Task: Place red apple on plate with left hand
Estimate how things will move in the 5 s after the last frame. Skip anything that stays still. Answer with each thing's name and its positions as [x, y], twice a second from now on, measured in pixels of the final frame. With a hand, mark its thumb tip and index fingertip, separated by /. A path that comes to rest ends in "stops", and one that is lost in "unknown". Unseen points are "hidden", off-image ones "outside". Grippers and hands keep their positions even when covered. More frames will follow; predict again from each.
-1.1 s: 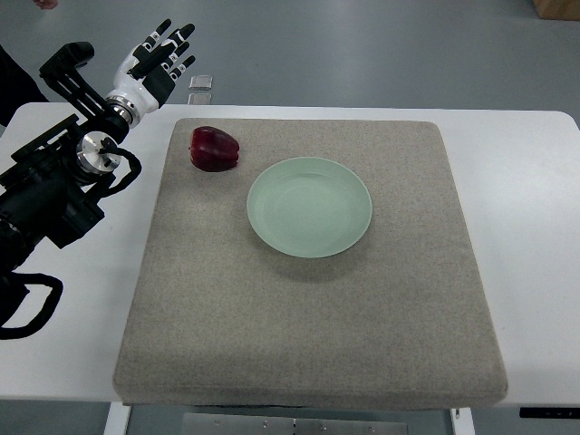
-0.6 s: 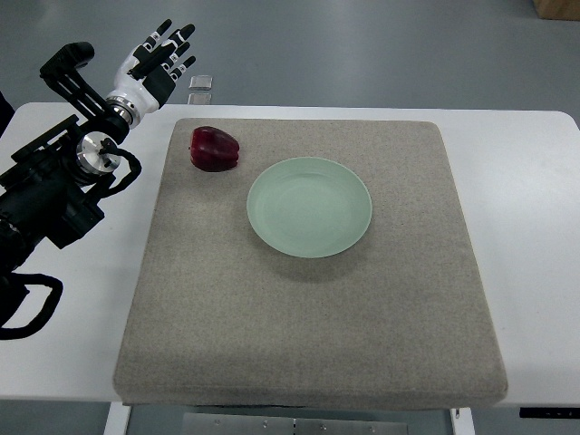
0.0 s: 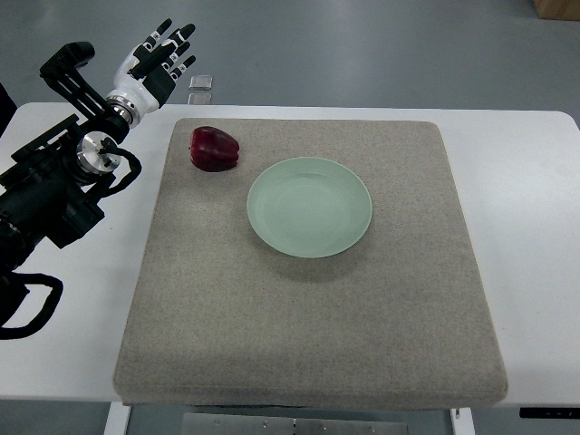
black and white robot hand: [193, 26]/[169, 20] [194, 27]/[170, 21] [221, 40]/[199, 19] [248, 54]/[228, 17] [264, 81]/[255, 24] [239, 127]/[258, 62] [220, 164]/[256, 107] [207, 171]/[248, 120] [203, 175]/[243, 126] [203, 177]/[239, 134] [204, 174]/[234, 140]

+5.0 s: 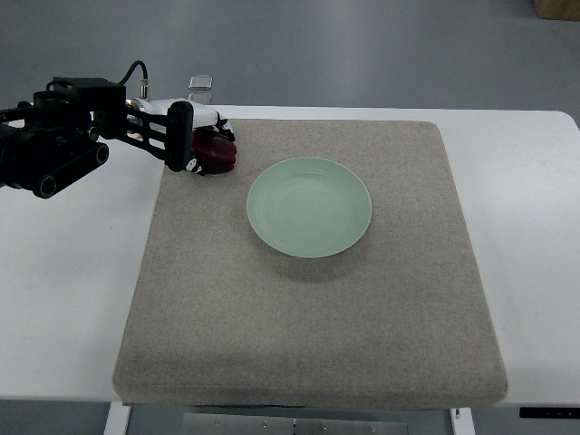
red apple: [212, 151] [228, 151] [275, 151] [297, 179] [304, 193] [304, 197] [303, 200] [302, 201] [301, 202] stops
black and white robot hand: [204, 174]/[234, 140] [220, 174]/[250, 139] [266, 176]/[299, 139] [285, 203]/[322, 168] [292, 218]/[329, 182] [288, 218]/[331, 175] [281, 207]/[325, 159] [262, 136]/[277, 99] [243, 65]/[229, 40] [227, 18]/[196, 1] [220, 22]/[193, 8]

